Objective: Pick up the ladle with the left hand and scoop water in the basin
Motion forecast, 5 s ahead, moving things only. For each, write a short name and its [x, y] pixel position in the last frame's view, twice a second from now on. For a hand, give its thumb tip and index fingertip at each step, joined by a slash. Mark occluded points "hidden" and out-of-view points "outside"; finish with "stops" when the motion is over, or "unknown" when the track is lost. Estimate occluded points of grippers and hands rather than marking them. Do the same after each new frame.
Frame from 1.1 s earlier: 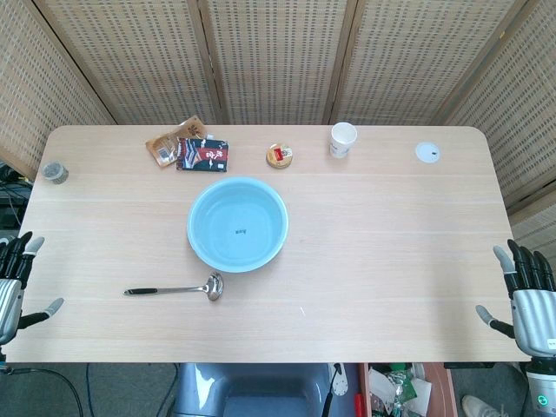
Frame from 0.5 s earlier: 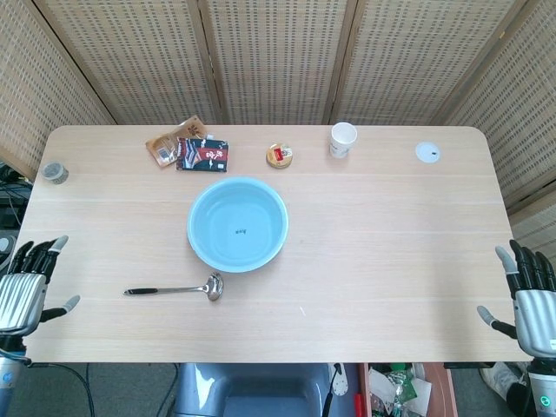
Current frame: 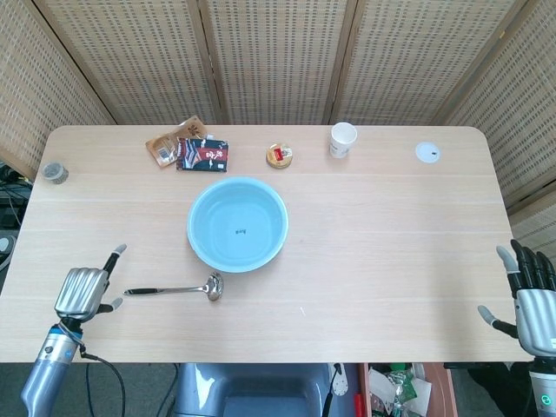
steel ladle with black handle: [175, 288] [175, 288] [175, 288] [175, 288] [175, 288] [175, 289] [177, 291] [177, 290] [182, 277] [192, 247] [206, 214]
left robot hand: [121, 300]/[124, 246] [136, 303]/[140, 276] [144, 299]/[148, 282] [147, 296]/[150, 286] [149, 295]/[151, 287] [151, 294]/[153, 287] [150, 293]/[152, 284] [147, 289]/[149, 280] [150, 273]/[154, 264] [159, 242]/[164, 232] [173, 207]/[177, 197]

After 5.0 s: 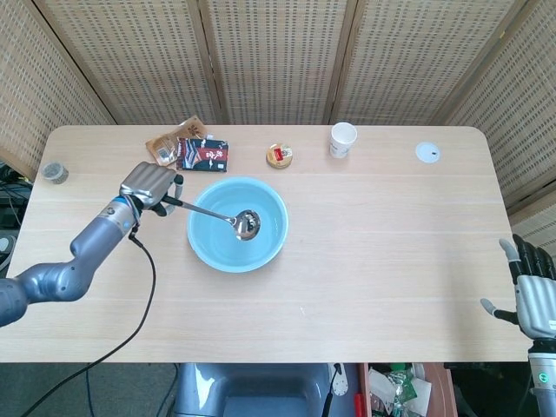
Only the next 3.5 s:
steel ladle with black handle: [206, 214] [215, 226] [220, 230] [222, 228] [222, 219] [220, 212] [216, 208] [212, 207]
left robot hand: [173, 207]/[177, 197] [187, 213]/[191, 205] [191, 216]/[195, 209] [195, 214]/[200, 207] [193, 208]/[197, 201] [190, 202]/[195, 194] [185, 197]/[190, 188] [180, 196]/[184, 187]
right robot hand: [482, 301]/[501, 241] [486, 298]/[507, 238] [490, 296]/[513, 236] stops

